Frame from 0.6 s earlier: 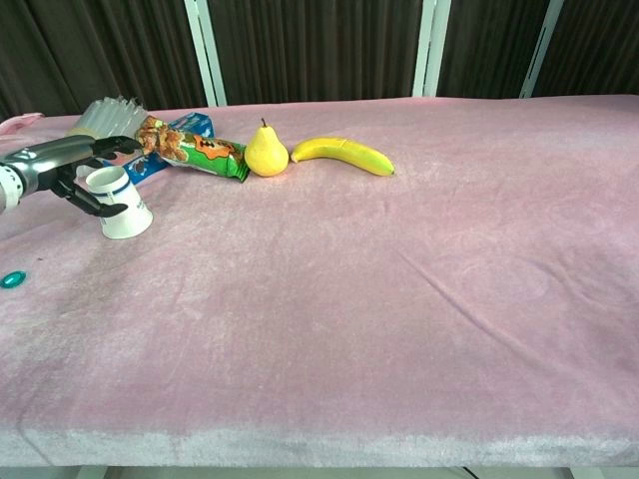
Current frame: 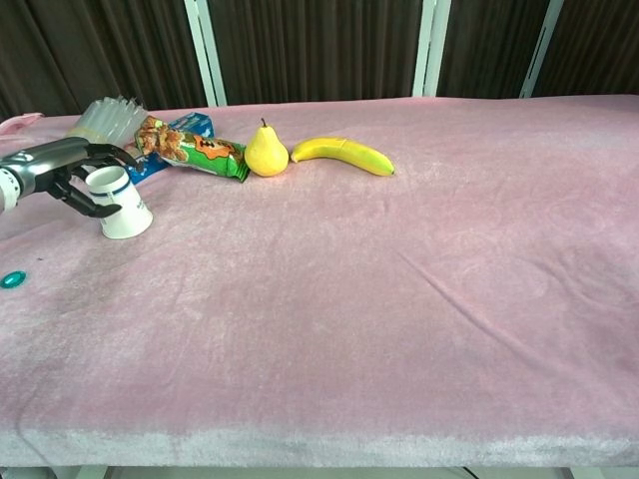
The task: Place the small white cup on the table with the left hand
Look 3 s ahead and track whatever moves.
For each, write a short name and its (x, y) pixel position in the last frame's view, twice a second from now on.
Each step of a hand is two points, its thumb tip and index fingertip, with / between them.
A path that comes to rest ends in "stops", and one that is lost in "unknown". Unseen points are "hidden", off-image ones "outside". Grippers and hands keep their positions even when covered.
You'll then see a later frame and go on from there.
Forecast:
small white paper cup: (120, 204) (111, 191) (18, 191) (2, 243) (8, 260) (10, 265) (10, 265)
left robot hand: (121, 208)/(138, 166) (110, 194)/(120, 165) (8, 192)/(25, 156) outside (0, 262)/(9, 218) (0, 267)/(10, 214) outside

